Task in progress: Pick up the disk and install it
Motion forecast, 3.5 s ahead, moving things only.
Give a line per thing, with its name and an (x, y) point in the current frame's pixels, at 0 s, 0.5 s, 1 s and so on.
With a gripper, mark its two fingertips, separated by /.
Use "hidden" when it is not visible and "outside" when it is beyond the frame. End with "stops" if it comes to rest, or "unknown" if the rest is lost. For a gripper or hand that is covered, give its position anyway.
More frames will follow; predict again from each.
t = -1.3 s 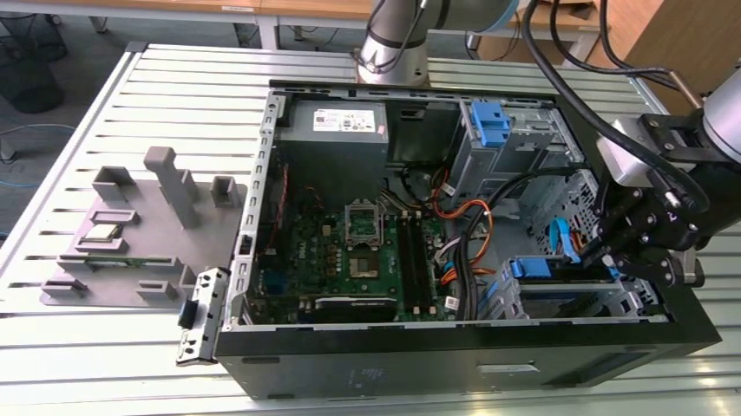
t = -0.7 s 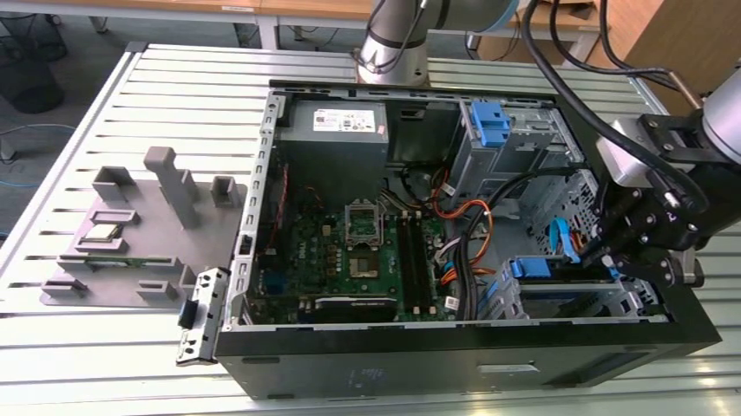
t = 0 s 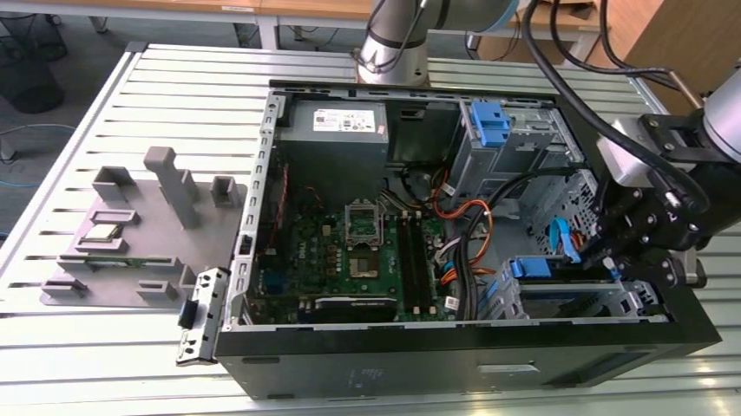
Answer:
gripper: (598, 253)/(604, 266) (603, 248)/(609, 261) (610, 240)/(616, 254) (615, 235)/(621, 249) (615, 235)/(622, 248) (614, 234)/(620, 248) stops

